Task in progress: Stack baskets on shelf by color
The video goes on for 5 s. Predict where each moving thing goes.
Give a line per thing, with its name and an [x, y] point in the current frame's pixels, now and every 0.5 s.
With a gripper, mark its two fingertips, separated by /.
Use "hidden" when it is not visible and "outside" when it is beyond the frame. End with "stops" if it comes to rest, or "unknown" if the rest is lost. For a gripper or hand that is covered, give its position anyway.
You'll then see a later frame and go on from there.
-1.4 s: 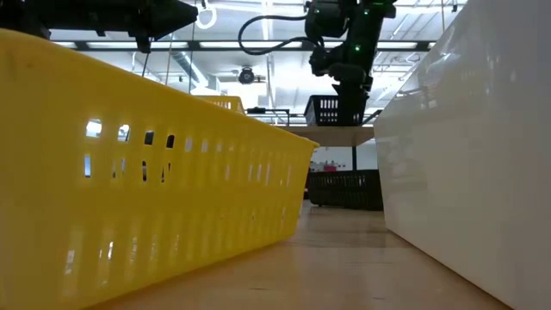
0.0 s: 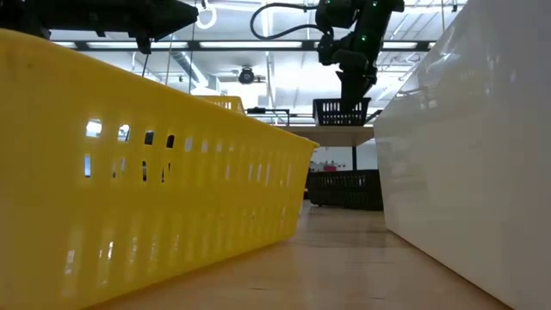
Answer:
white bin with handle cutouts: hidden hidden hidden hidden hidden [271, 167] [267, 138] [259, 85] [257, 49] [275, 77] [276, 90]
robot's right gripper: [343, 107]/[346, 109] [330, 73]/[333, 79] [290, 39]/[288, 53] [279, 118]/[277, 124] [283, 128]/[280, 132] [282, 151]/[282, 151] [269, 88]/[269, 88] outside [275, 31]/[275, 31] [287, 52]/[287, 52] [289, 61]/[289, 61]

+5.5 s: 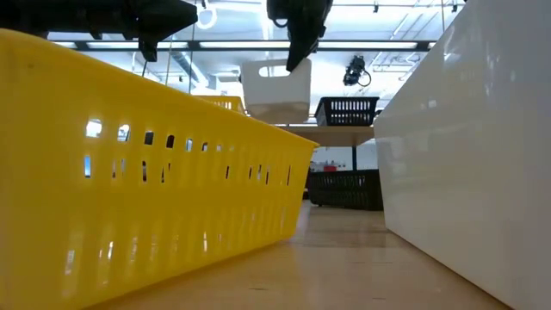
white bin with handle cutouts: [276, 91] [276, 102] [282, 105] stops
black slotted basket: [352, 189] [352, 189] [352, 189] [352, 189] [352, 189] [352, 189] [352, 189] [352, 189] [364, 189] stops
robot's right gripper: [290, 66]/[290, 66] [291, 86]/[291, 86] [294, 90]/[294, 90] [295, 89]/[294, 90] [295, 32]/[294, 35] [340, 50]/[336, 54] [387, 132]/[381, 134] [388, 162]/[382, 162] [373, 165]/[368, 165] [393, 162]/[383, 162] [395, 159]/[382, 159]

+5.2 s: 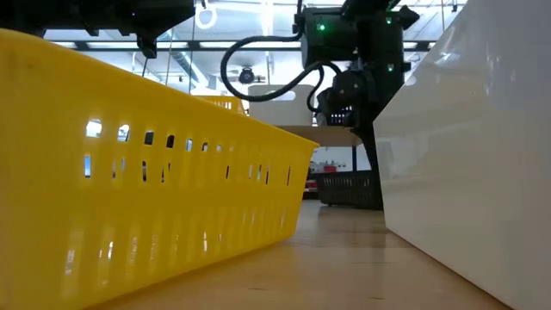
black slotted basket: [362, 189] [370, 189] [348, 157] [323, 51] [331, 49] [343, 76] [346, 89] [346, 99] [346, 107] stops
robot's right gripper: [392, 172]/[379, 170] [384, 175]/[382, 175] [340, 96]/[340, 97] outside [319, 16]/[319, 16] [330, 49]/[330, 50] [333, 69]/[332, 69] [337, 81]/[337, 81] [333, 85]/[333, 85] [335, 61]/[335, 63] [373, 39]/[372, 46]

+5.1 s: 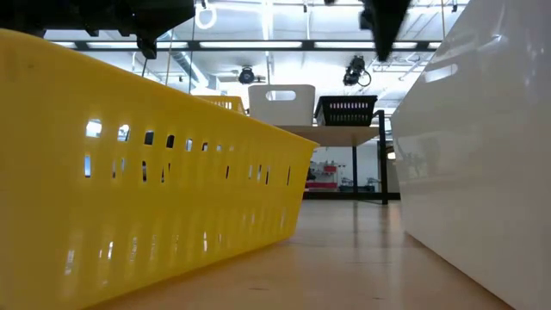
yellow slotted basket: hidden hidden hidden hidden [411, 187] [350, 175] [275, 178] hidden hidden hidden hidden
robot's left gripper: [196, 11]/[194, 4] [196, 11]/[194, 3] [196, 11]/[194, 4] [196, 11]/[194, 4] [196, 11]/[194, 4] [196, 11]/[194, 4] [196, 11]/[194, 4] [196, 14]/[195, 7] [196, 19]/[194, 13] [213, 81]/[210, 79] [233, 107]/[225, 105]
robot's right gripper: [389, 51]/[387, 57] [442, 121]/[434, 123] [410, 124]/[414, 128] [423, 146]/[429, 149] [410, 169]/[414, 173] [322, 141]/[323, 142] [247, 128]/[247, 129] [235, 129]/[237, 133] [244, 114]/[248, 126] [302, 44]/[303, 59] [340, 28]/[334, 44]

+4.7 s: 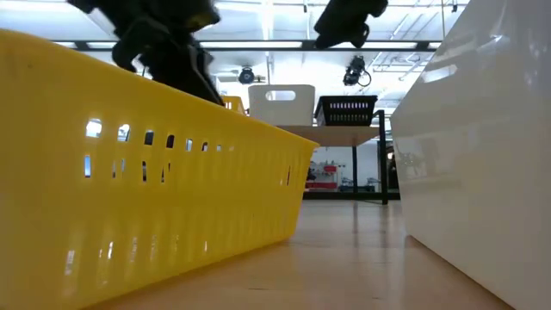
yellow slotted basket: hidden hidden hidden hidden hidden [210, 54] [222, 39] [223, 67] [220, 78] [214, 91] [215, 92]
robot's left gripper: [225, 106]/[220, 106] [241, 110]/[230, 107] [240, 163]/[226, 163] [233, 179]/[228, 180] [219, 135]/[218, 135] [208, 8]/[207, 8] [221, 32]/[221, 32] [223, 53]/[223, 53] [218, 66]/[218, 66] [210, 83]/[210, 83] [215, 83]/[215, 83]
robot's right gripper: [317, 24]/[316, 41] [357, 39]/[349, 53] [376, 74]/[365, 83] [395, 116]/[388, 123] [383, 112]/[378, 116] [381, 109]/[377, 113] [381, 104]/[375, 109] [366, 90]/[360, 97] [369, 91]/[363, 97] stops

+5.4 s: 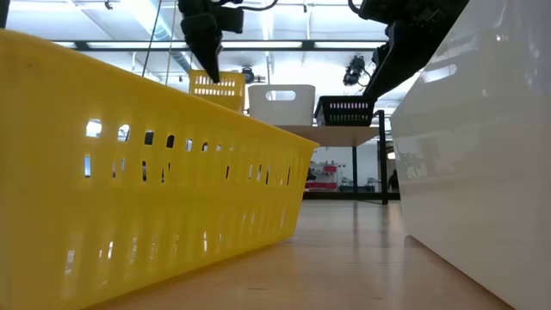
yellow slotted basket: [217, 91] [215, 106] stops
robot's left gripper: [217, 83]/[217, 82] [215, 88]/[214, 87] [194, 117]/[190, 119] [205, 103]/[203, 104] [188, 103]/[185, 103] [196, 68]/[194, 68] [201, 47]/[196, 43] [229, 52]/[223, 47] [260, 71]/[257, 69] [260, 66]/[256, 63] [257, 71]/[253, 68]
robot's right gripper: [370, 89]/[364, 95] [370, 89]/[364, 95] [369, 89]/[363, 96] [368, 89]/[363, 96] [370, 91]/[364, 97] [364, 85]/[359, 92] [419, 107]/[417, 113] [457, 125]/[463, 122] [458, 161]/[470, 156] [452, 179]/[465, 174] [476, 190]/[487, 190]

